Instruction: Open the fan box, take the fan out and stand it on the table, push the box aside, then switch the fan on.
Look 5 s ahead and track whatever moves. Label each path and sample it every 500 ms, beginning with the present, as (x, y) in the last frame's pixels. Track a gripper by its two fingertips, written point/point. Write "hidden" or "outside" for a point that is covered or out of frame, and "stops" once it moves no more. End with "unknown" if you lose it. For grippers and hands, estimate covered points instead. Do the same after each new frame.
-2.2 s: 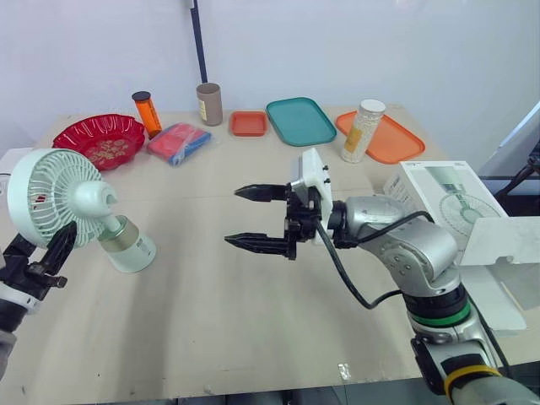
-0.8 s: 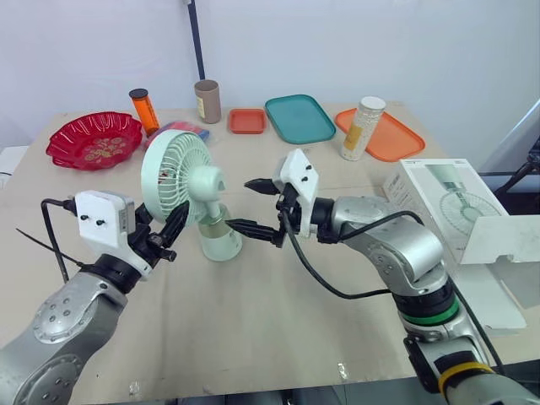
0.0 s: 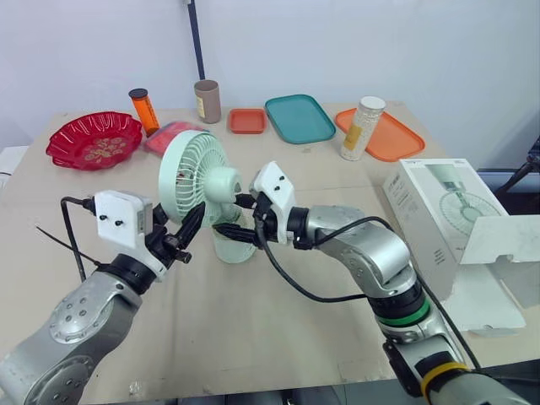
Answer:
mint green desk fan: (208, 193) (208, 193) (208, 193) (206, 194) (207, 195) (211, 203) (217, 215) (223, 228) (226, 239) (227, 250) (227, 249)
left gripper: (205, 202)/(177, 197) (205, 203)/(178, 197) (206, 203)/(179, 197) (205, 203)/(170, 191) (187, 218)/(144, 200) (177, 241)/(138, 218) (180, 261)/(148, 234) (184, 281)/(158, 249) (195, 284)/(180, 261) (213, 276)/(210, 271) (220, 277)/(217, 272)
right gripper: (212, 226)/(224, 197) (216, 220)/(225, 200) (221, 213)/(225, 204) (220, 214)/(224, 205) (220, 215)/(224, 205) (224, 221)/(228, 211) (231, 233)/(234, 221) (238, 244)/(241, 231) (241, 255)/(244, 240) (243, 264)/(246, 248) (243, 264)/(245, 248)

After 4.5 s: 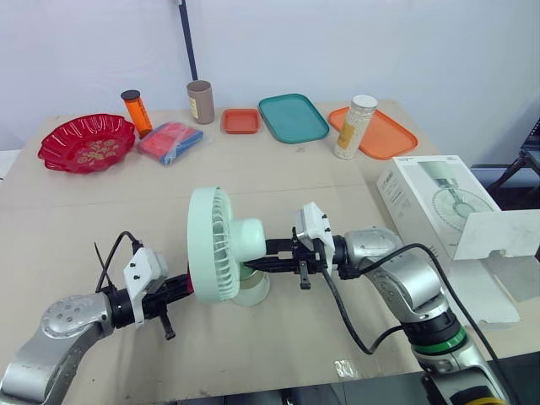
left gripper: (213, 276)/(210, 271) (220, 277)/(217, 272) (226, 277)/(225, 273) (232, 278)/(231, 273) stops

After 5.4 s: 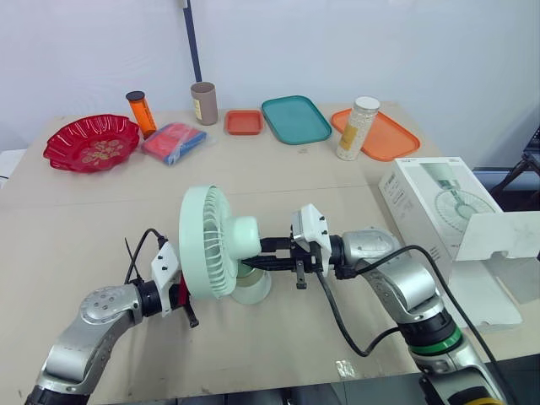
mint green desk fan: (222, 247) (223, 247) (226, 248) (230, 249) (237, 249) (243, 246) (251, 237) (259, 230) (264, 225) stops
left gripper: (235, 278)/(233, 273) (217, 272)/(214, 268) (193, 279)/(191, 275) (174, 298)/(171, 294) (175, 297)/(172, 294) (180, 292)/(178, 290) (185, 289)/(183, 287) (188, 288)/(186, 285) (189, 287)/(186, 284) (187, 285)/(185, 282) (180, 278)/(177, 276)
right gripper: (240, 262)/(242, 246) (240, 262)/(243, 246) (242, 262)/(245, 246) (245, 263)/(248, 246) (249, 263)/(251, 246) (253, 261)/(255, 244) (260, 254)/(263, 238) (269, 249)/(272, 232) (271, 256)/(275, 227) (275, 266)/(283, 222) (302, 266)/(312, 225)

